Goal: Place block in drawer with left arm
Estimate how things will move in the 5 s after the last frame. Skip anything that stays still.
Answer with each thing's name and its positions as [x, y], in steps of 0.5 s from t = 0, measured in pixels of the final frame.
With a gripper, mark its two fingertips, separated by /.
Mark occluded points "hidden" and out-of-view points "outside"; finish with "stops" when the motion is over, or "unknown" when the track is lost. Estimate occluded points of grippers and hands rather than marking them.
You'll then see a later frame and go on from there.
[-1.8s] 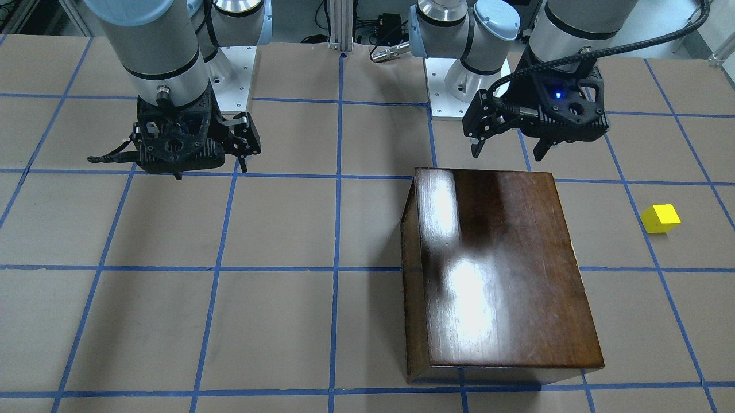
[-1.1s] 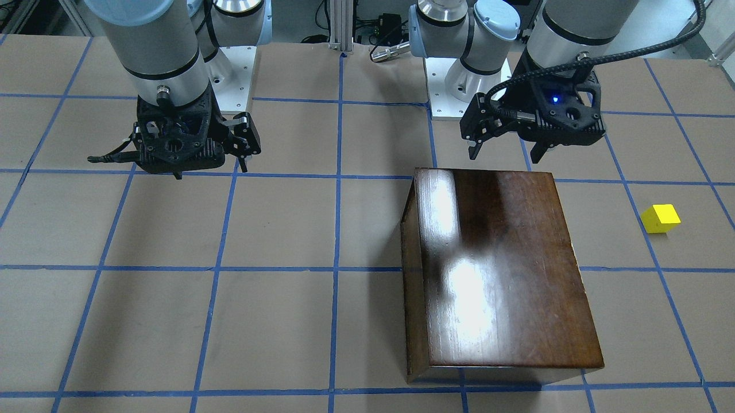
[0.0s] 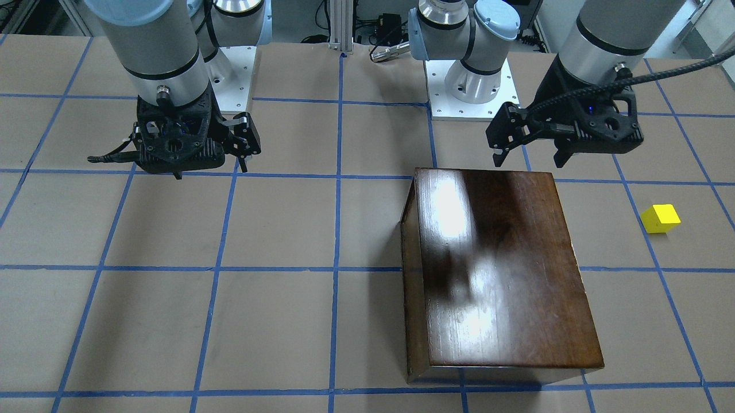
robot's left gripper: [554, 164]/[498, 162] [602, 177]/[550, 178] [648, 175]/[602, 181] [682, 178]/[642, 187] [662, 219]/[632, 224] [645, 253]/[615, 246] [621, 268]/[597, 260] [606, 272]/[583, 264] [591, 275]/[567, 266] [586, 279]/[563, 270] [598, 278]/[575, 270]

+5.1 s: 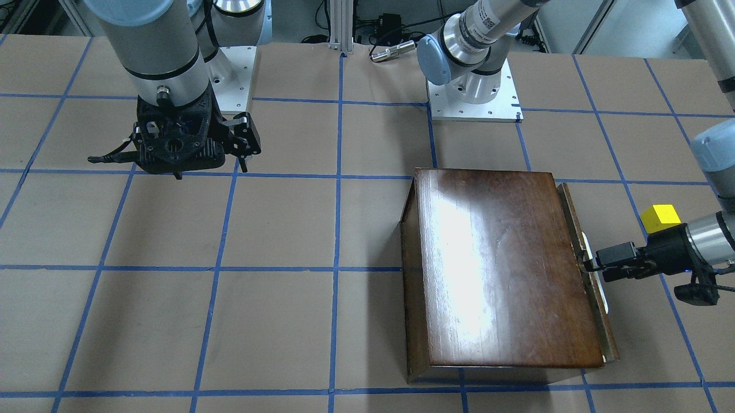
wooden drawer with pale interior: [537, 272] [564, 273] [576, 274] [587, 275] [592, 275] stops
robot's left gripper: [602, 277]/[579, 269] [626, 271]/[605, 264] [641, 263]/[621, 257] [649, 257]/[628, 251] [655, 254]/[634, 248] [674, 244]/[648, 238] [685, 219]/[653, 211] [672, 174]/[632, 163] [611, 152]/[565, 146] [552, 150]/[503, 150] [532, 170]/[480, 170]

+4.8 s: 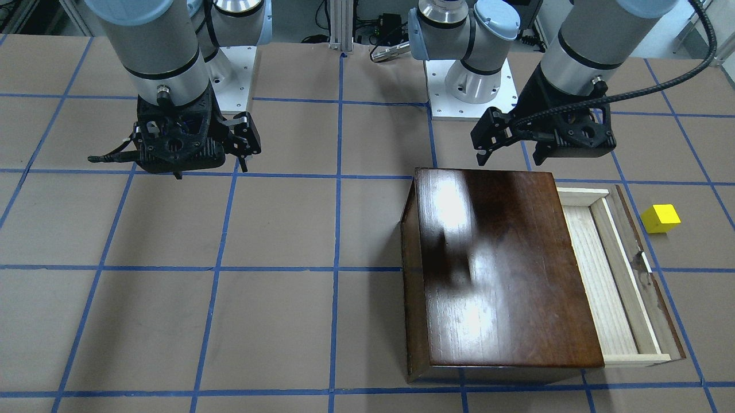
robot's left gripper: [533, 161]/[482, 162] [536, 173]/[482, 173] [540, 169]/[485, 170] [587, 162]/[535, 162] [665, 162]/[618, 152] [689, 175]/[647, 154] [687, 192]/[652, 166] [685, 206]/[657, 176] [677, 219]/[659, 186] [668, 225]/[653, 193] [665, 231]/[651, 199]

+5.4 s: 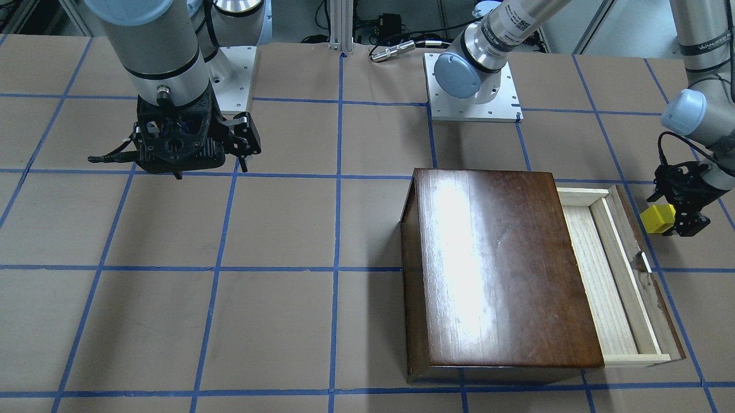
yellow block: [659, 218] [658, 217] [657, 216] [658, 216] [668, 215] [695, 214] [717, 214] [668, 234] [624, 253] [615, 260] [606, 266]
robot's left gripper: [664, 234]/[650, 203] [663, 234]/[649, 204] [658, 230]/[650, 212] [658, 230]/[650, 212] [668, 228]/[659, 210] [704, 221]/[692, 201] [726, 231]/[711, 207] [678, 253]/[664, 227] [626, 272]/[617, 245] [602, 285]/[595, 259] [599, 289]/[589, 255]

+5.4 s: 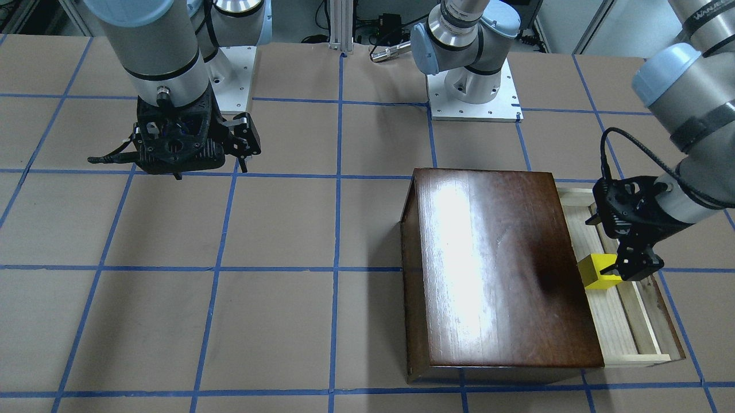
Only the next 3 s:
robot's left gripper: [603, 271]/[589, 225] [609, 205]/[584, 160] [605, 165]/[562, 128] [555, 146]/[501, 128] [518, 141]/[464, 139] stops

